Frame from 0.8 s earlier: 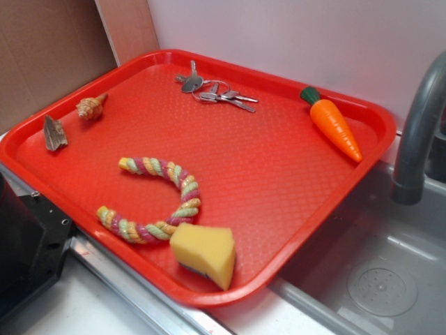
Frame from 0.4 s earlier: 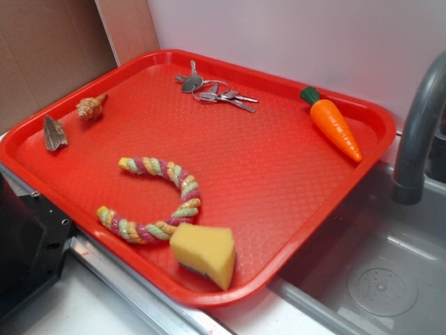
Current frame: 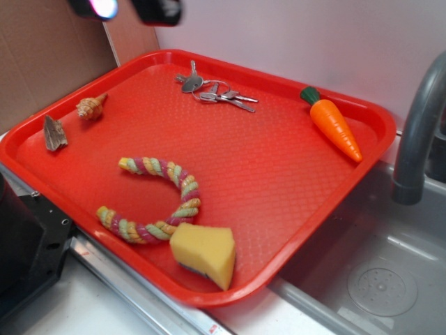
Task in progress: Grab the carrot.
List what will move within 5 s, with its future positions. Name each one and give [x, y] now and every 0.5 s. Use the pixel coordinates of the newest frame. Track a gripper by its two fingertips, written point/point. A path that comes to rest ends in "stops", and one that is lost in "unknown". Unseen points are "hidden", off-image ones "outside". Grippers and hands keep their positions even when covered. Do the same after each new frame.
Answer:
orange toy carrot: [332, 124] [332, 124] [332, 124] [332, 124] [332, 124] [324, 125] [327, 126] [332, 126] [319, 124] [296, 128] [254, 104]
robot's right gripper: [102, 26]/[151, 30] [140, 35]/[194, 34] [165, 54]/[220, 54] [233, 103]/[291, 100] [278, 86]/[331, 86] [282, 107]/[338, 110] [258, 109]/[319, 107] [260, 115]/[316, 101] [283, 120]/[340, 115] [282, 136]/[335, 136] [240, 132]/[271, 138]

